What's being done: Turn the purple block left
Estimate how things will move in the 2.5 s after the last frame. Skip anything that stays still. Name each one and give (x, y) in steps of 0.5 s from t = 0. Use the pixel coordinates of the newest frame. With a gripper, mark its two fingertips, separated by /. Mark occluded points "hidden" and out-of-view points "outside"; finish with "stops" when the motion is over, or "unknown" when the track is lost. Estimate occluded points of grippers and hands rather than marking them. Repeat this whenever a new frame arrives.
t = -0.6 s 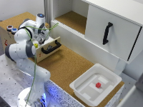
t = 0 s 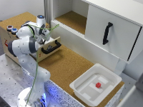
gripper: (45, 41)/(38, 38) (44, 41)/(40, 39) (43, 40)/(41, 39) (45, 38)/(43, 37) (47, 38)/(44, 38) (49, 38)/(46, 39)

